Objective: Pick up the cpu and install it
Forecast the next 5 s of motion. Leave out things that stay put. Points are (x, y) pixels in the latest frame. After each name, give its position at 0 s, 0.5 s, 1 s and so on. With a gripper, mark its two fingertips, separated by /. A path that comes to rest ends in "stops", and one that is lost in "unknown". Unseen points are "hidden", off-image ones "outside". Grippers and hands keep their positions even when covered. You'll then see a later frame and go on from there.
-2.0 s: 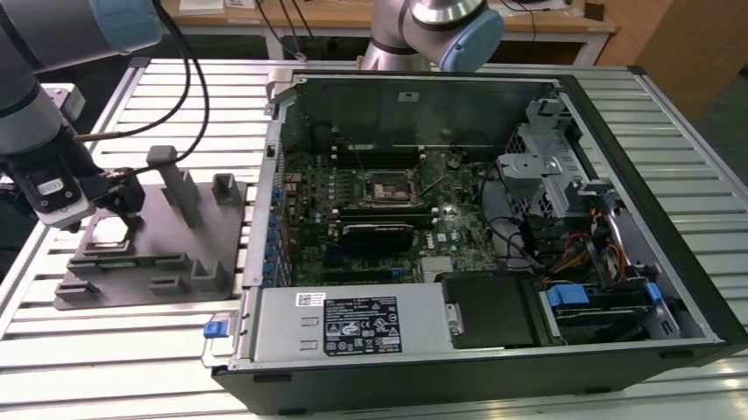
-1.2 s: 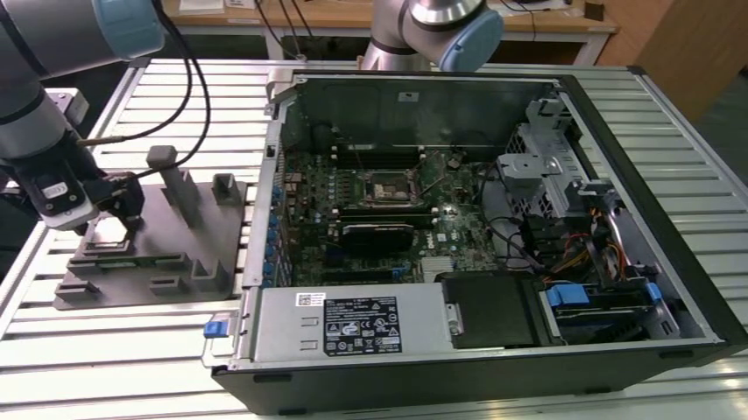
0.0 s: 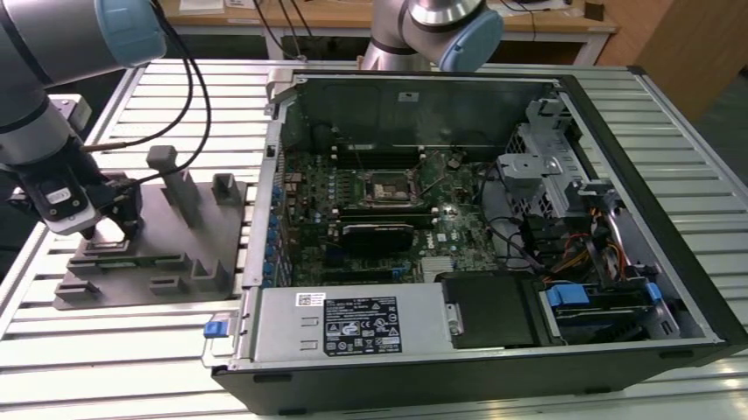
silver square CPU: (110, 232) (110, 232) (110, 232) (110, 232) (110, 232) (110, 232) (110, 232) (110, 232) (110, 231) (106, 226) (97, 216)
gripper: (137, 237)/(99, 239) (134, 236)/(101, 238) (134, 236)/(100, 237) (134, 236)/(101, 238) (135, 237)/(100, 239) (136, 236)/(98, 238) (136, 236)/(98, 238) (136, 236)/(98, 238) (133, 236)/(100, 238) (130, 231)/(96, 233) (123, 224)/(89, 226)

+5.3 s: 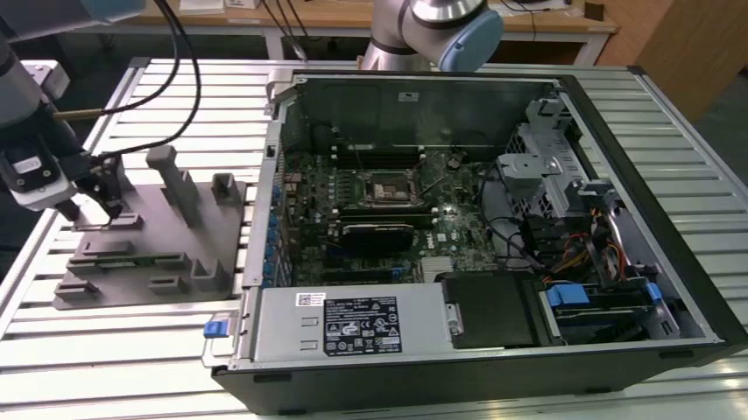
silver square CPU: (91, 210) (81, 200) (71, 190) (60, 179) (49, 167) (35, 153) (20, 138) (13, 128) (24, 126) (36, 126) (37, 126)
gripper: (119, 218)/(84, 220) (111, 208)/(74, 210) (102, 197)/(64, 199) (93, 185)/(53, 187) (83, 173)/(42, 174) (72, 159)/(29, 161) (60, 145)/(15, 146) (55, 137)/(10, 138) (69, 137)/(23, 138) (78, 137)/(32, 138) (78, 138)/(33, 138)

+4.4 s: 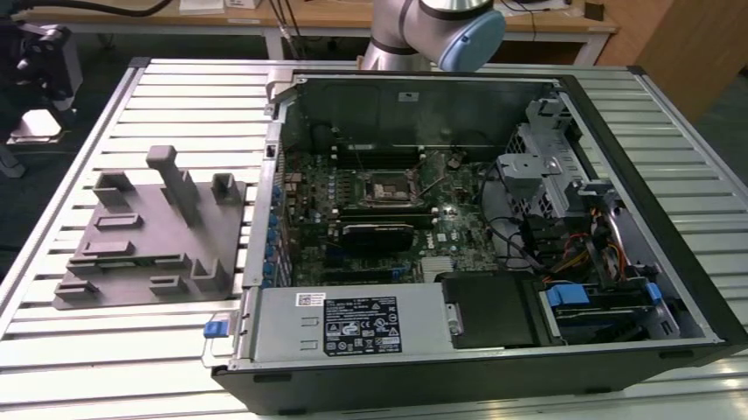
silver square CPU: (36, 126) (37, 126) (36, 125) (34, 123) (42, 123) (51, 123) (59, 123) (64, 123) (67, 123) (70, 122) (74, 121)
gripper: (78, 137)/(32, 138) (78, 137)/(33, 138) (76, 134)/(29, 134) (76, 133)/(30, 134) (84, 133)/(38, 134) (92, 133)/(46, 134) (99, 133)/(53, 134) (105, 133)/(59, 134) stops

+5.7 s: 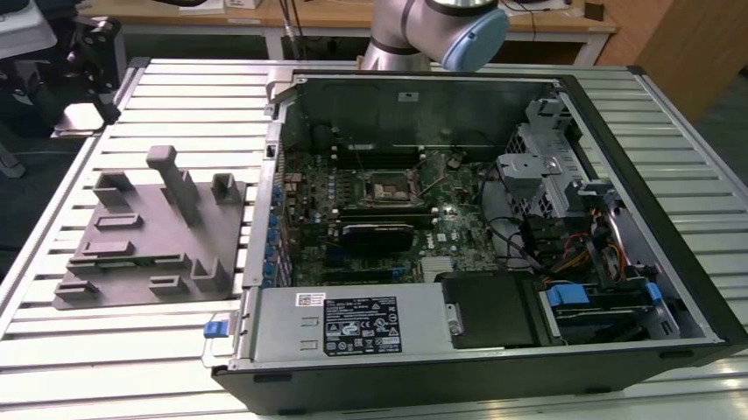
silver square CPU: (79, 119) (93, 119) (106, 119) (121, 118) (133, 118) (147, 117) (162, 117) (178, 117) (191, 115) (205, 114) (219, 111)
gripper: (118, 130)/(72, 131) (130, 130)/(85, 131) (142, 130)/(98, 131) (156, 130)/(111, 131) (167, 130)/(123, 131) (178, 130)/(134, 131) (194, 130)/(150, 131) (209, 129)/(166, 130) (224, 128)/(181, 129) (234, 125)/(192, 126) (246, 122)/(205, 123)

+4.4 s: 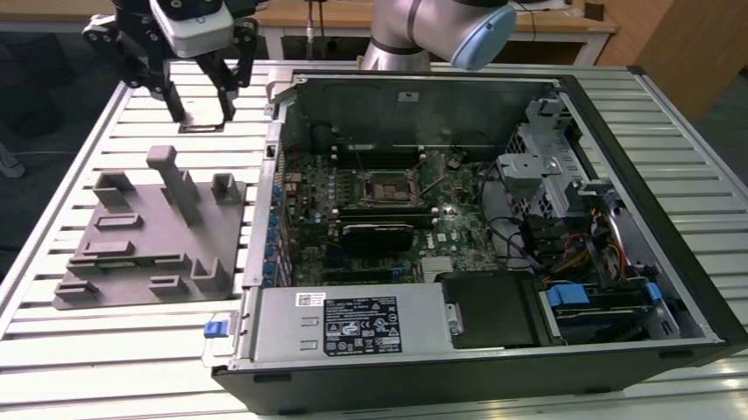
silver square CPU: (202, 114) (216, 111) (231, 110) (251, 108) (270, 107) (288, 106) (303, 104) (314, 101) (326, 100) (339, 100) (351, 99)
gripper: (232, 126)/(190, 127) (244, 123)/(202, 123) (259, 120)/(218, 121) (277, 119)/(237, 119) (295, 118)/(256, 118) (313, 117)/(274, 117) (328, 115)/(290, 116) (336, 111)/(298, 112) (347, 110)/(310, 111) (359, 110)/(322, 110) (371, 110)/(334, 110)

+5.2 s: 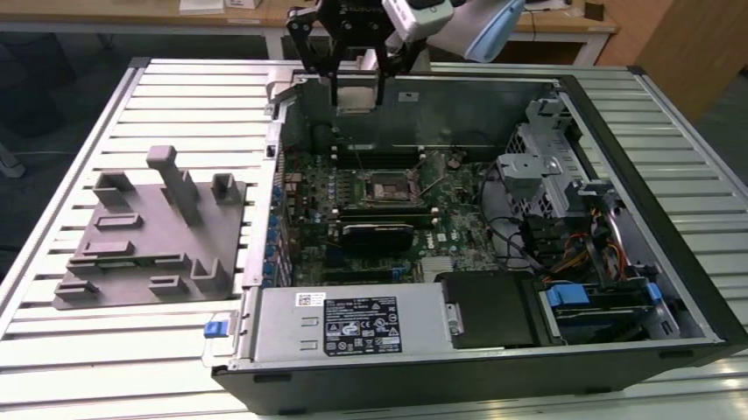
silver square CPU: (356, 99) (367, 99) (373, 99) stops
gripper: (375, 110)/(339, 110) (387, 109)/(351, 110) (392, 110)/(355, 110) (393, 110)/(356, 110) (393, 111)/(356, 109) stops

